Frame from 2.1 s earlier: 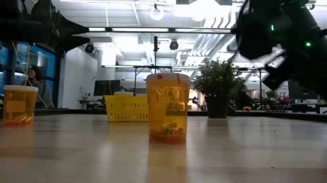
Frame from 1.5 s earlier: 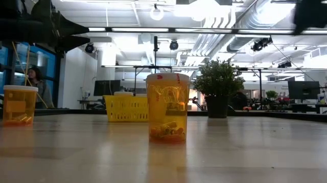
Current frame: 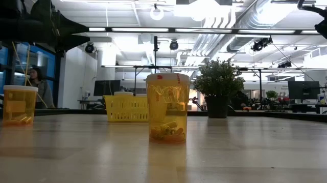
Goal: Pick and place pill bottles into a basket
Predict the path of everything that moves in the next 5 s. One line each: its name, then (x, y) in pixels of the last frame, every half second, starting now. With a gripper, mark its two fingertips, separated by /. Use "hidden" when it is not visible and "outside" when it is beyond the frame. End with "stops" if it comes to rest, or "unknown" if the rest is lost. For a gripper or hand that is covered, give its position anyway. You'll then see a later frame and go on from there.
amber pill bottle with white cap: hidden hidden hidden hidden hidden (293, 97) (201, 76) (177, 58) (161, 53) (157, 70) hidden
robot's right gripper: outside outside outside outside outside (288, 94)/(289, 94) (201, 75)/(202, 79) (172, 57)/(174, 62) (165, 56)/(166, 59) (160, 74)/(160, 77) (160, 82)/(159, 83)

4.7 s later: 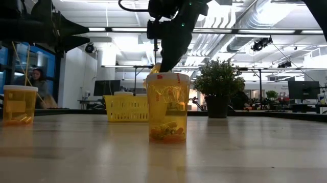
amber pill bottle with red-printed cap: (168, 108) (168, 108) (168, 108) (168, 108) (168, 108) (168, 108) (168, 108) (167, 108) (162, 108) (160, 108) (158, 107)
robot's right gripper: (160, 76)/(160, 78) (162, 84)/(161, 85) (164, 93)/(163, 93) (165, 93)/(163, 93) (186, 51)/(185, 58) (209, 5)/(200, 16) (224, 68)/(215, 78) (191, 78)/(179, 88) (196, 88)/(175, 99) (182, 85)/(165, 96) (168, 83)/(151, 95)

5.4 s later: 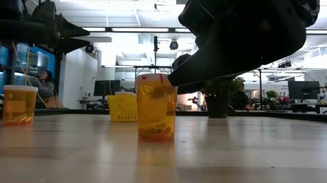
amber pill bottle with red-printed cap: (156, 107) (156, 107) (154, 107) (142, 89) (126, 67) (129, 76) (134, 83) (137, 93) (135, 103) stops
robot's right gripper: (168, 80)/(151, 93) (165, 79)/(148, 90) (164, 78)/(148, 87) (157, 79)/(147, 83) (131, 50)/(130, 56) (126, 56)/(127, 61) (133, 68)/(134, 71) (139, 76)/(140, 79) (139, 74)/(141, 78) (179, 41)/(174, 49) (222, 39)/(217, 45)

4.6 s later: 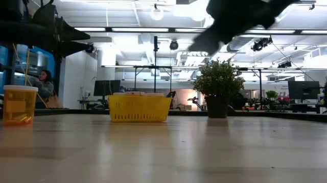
robot's left gripper: (88, 48)/(89, 37) (88, 47)/(89, 37) (87, 54)/(88, 45) (88, 52)/(87, 43) (87, 49)/(83, 38) (92, 44)/(85, 33) (98, 61)/(86, 39) (90, 66)/(81, 39) (56, 78)/(56, 57) (30, 91)/(33, 79) (27, 92)/(27, 80)
robot's right gripper: (190, 41)/(185, 49) (227, 33)/(223, 39) (231, 19)/(229, 25) (221, 29)/(220, 34) (231, 15)/(229, 20) (236, 11)/(234, 16) (232, 23)/(230, 27) (231, 26)/(230, 30) (231, 27)/(230, 31) (231, 29)/(230, 32) (231, 30)/(230, 34)

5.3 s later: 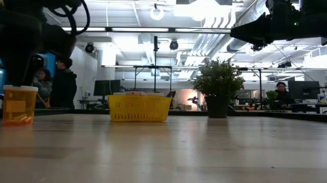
amber pill bottle with white cap: (19, 105) (19, 105) (23, 104) (38, 97) (69, 94) (100, 91) (119, 91) (119, 98) (120, 104) stops
robot's left gripper: (24, 94)/(17, 85) (20, 103)/(8, 99) (23, 102)/(12, 100) (46, 87)/(35, 83) (101, 60)/(95, 54) (118, 64)/(112, 57) (118, 75)/(114, 72) (116, 63)/(112, 60) (86, 66)/(82, 65) (83, 43)/(77, 39) (95, 55)/(88, 52)
robot's right gripper: (231, 31)/(230, 34) (231, 32)/(230, 35) (231, 34)/(230, 37) (231, 30)/(230, 33) (231, 31)/(230, 35) (231, 34)/(230, 37) (231, 35)/(230, 38) (231, 35)/(230, 38) (231, 37)/(230, 40) (231, 39)/(230, 42) (231, 40)/(230, 43)

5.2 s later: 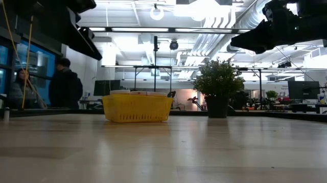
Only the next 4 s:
robot's left gripper: (100, 58)/(91, 52) (106, 51)/(95, 39) (71, 62)/(50, 42) (15, 59)/outside outside outside outside outside outside

